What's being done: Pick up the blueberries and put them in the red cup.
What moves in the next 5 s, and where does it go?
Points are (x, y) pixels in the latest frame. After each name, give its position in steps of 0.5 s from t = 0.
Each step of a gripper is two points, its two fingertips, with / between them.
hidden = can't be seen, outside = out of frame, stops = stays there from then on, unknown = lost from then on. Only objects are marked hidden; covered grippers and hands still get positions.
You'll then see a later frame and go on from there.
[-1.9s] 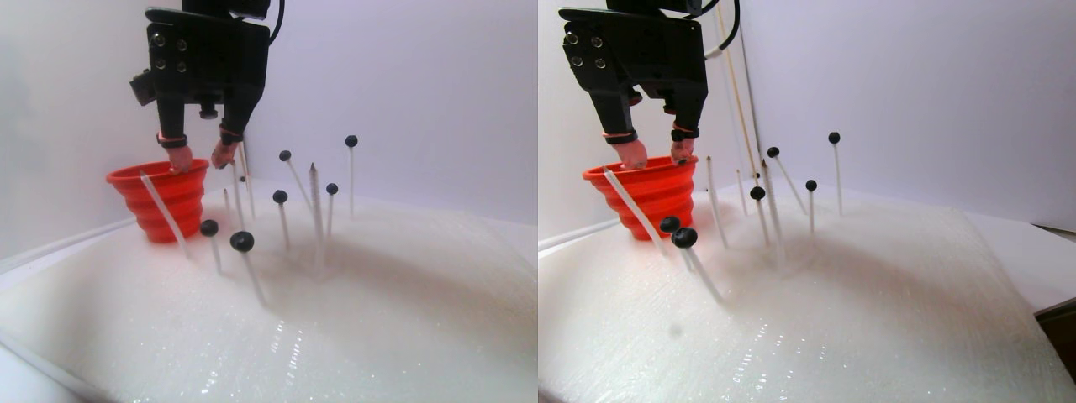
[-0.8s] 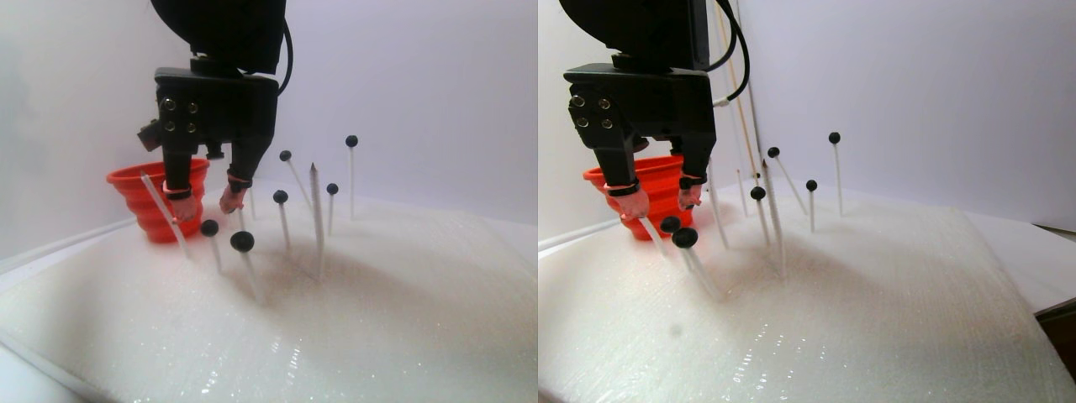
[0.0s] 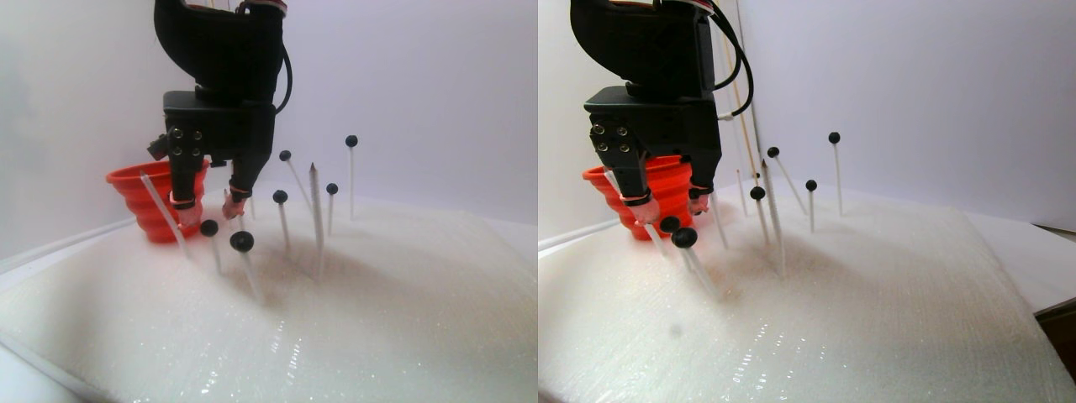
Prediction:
blueberry: (209, 227) (209, 227) (209, 227) (209, 227) (209, 227) (209, 227) (210, 227) (208, 222) (204, 209) (198, 189) (193, 168)
black gripper with pink fingertips: (192, 222)/(234, 215) (188, 228)/(230, 220) (186, 234)/(228, 226) (188, 236)/(227, 228) (190, 235)/(227, 228) (190, 236)/(227, 228) (191, 236)/(227, 228) (190, 230)/(225, 222) (186, 216)/(221, 210) (180, 196)/(215, 190) (176, 175)/(208, 170)

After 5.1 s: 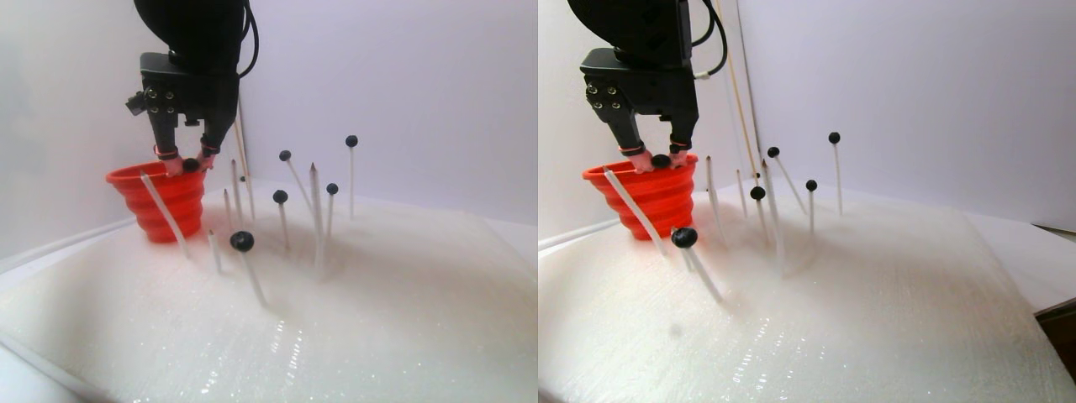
blueberry: (192, 165) (188, 151) (179, 144) (175, 149) hidden hidden hidden hidden hidden hidden hidden
black gripper with pink fingertips: (175, 171)/(207, 166) (172, 156)/(202, 151) (162, 149)/(194, 145) (159, 156)/(188, 153) (155, 154)/(189, 151) (160, 147)/(192, 144) (173, 144)/(203, 140) (187, 142)/(217, 137) (199, 139)/(229, 133) (211, 135)/(240, 130) (228, 128)/(257, 120)

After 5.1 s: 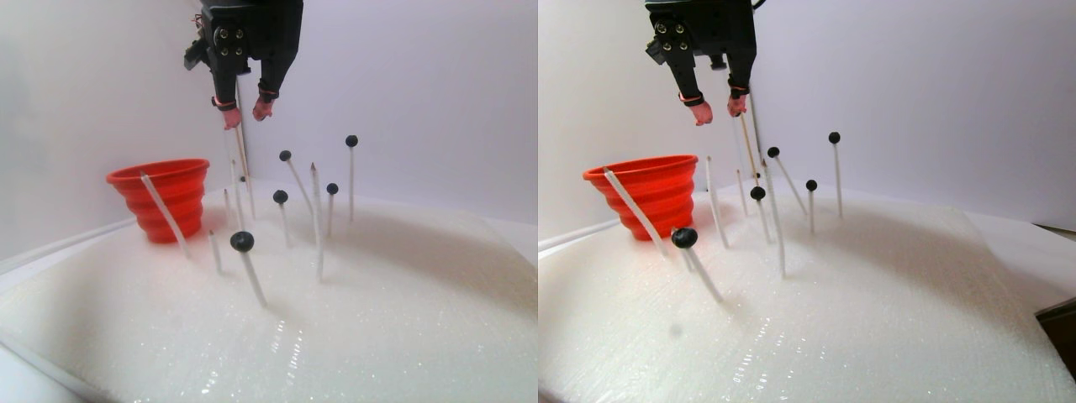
blueberry: (286, 156) (286, 156) (286, 156) (286, 156) (286, 156) (286, 156) (285, 156) (284, 155) (284, 153) (275, 148) (261, 143)
black gripper with pink fingertips: (232, 126)/(261, 118) (242, 126)/(269, 118) (257, 136)/(286, 128) (271, 147)/(298, 136) (274, 154)/(299, 142) (274, 160)/(299, 149) (273, 164)/(299, 154) (272, 167)/(297, 157) (272, 164)/(295, 153) (263, 158)/(286, 149) (249, 153)/(272, 145)

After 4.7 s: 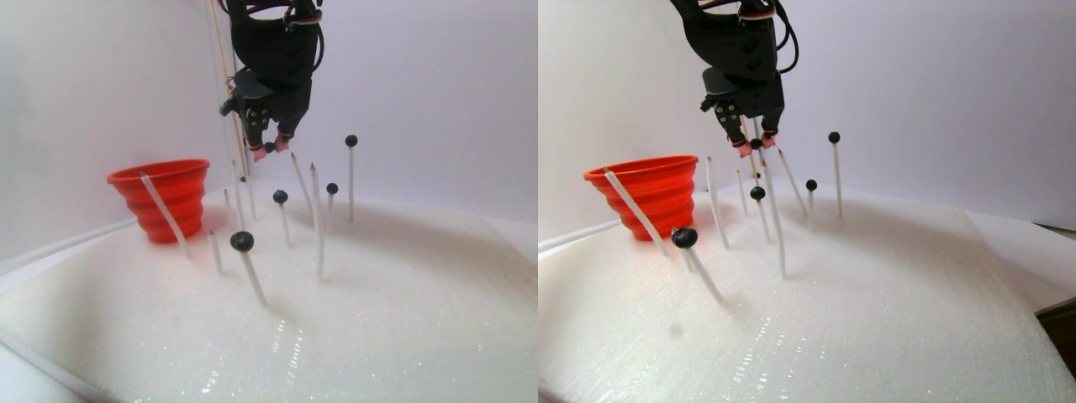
blueberry: (271, 146) (254, 141) (229, 136) (209, 133) hidden hidden hidden hidden hidden hidden hidden
black gripper with pink fingertips: (259, 156)/(282, 148) (242, 151)/(266, 143) (216, 146)/(241, 138) (193, 142)/(220, 136) (182, 148)/(210, 142) (170, 153)/(201, 149) (163, 156)/(195, 152) (175, 147)/(205, 142) (190, 142)/(221, 138) (204, 139)/(235, 133) (218, 140)/(250, 134)

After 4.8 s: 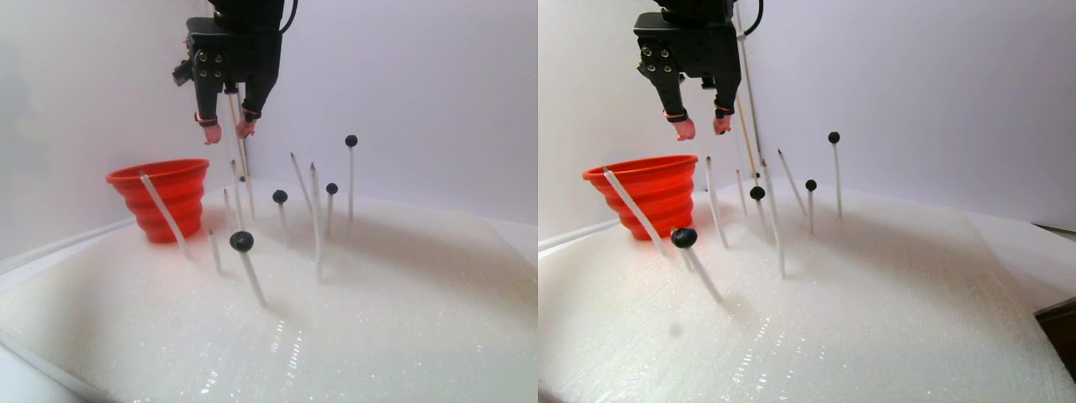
black gripper with pink fingertips: (213, 141)/(245, 134) (224, 140)/(256, 133) (235, 138)/(267, 131) (249, 139)/(282, 131) (260, 150)/(292, 142) (263, 169)/(295, 160) (264, 185)/(296, 176) (262, 192)/(294, 184) (262, 199)/(295, 189) stops

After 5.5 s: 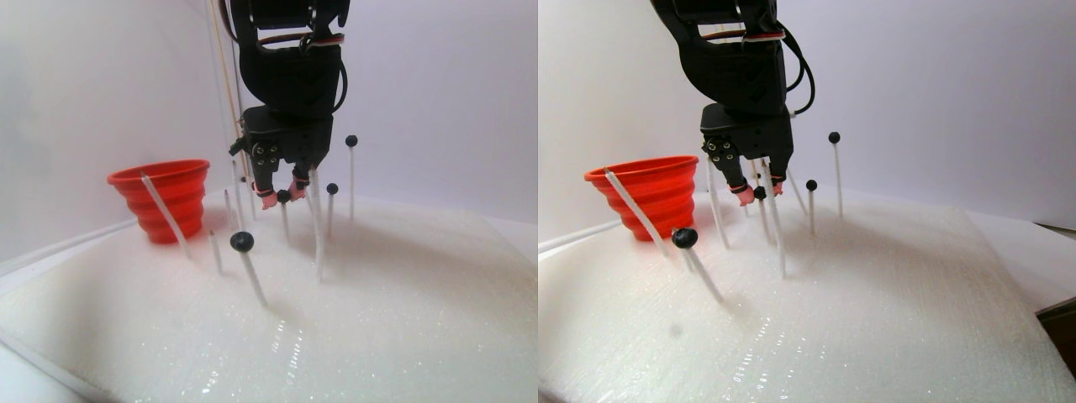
blueberry: (282, 195) (275, 184) (266, 171) (254, 159) (243, 147) (219, 144) (200, 144) (187, 148) (177, 149) (168, 160) hidden
black gripper with pink fingertips: (269, 205)/(296, 196) (261, 194)/(290, 186) (251, 181)/(281, 173) (238, 167)/(269, 160) (226, 154)/(256, 147) (204, 151)/(234, 145) (185, 153)/(214, 146) (172, 156)/(200, 151) (161, 156)/(190, 151) (153, 160)/(182, 154) (151, 160)/(182, 154)

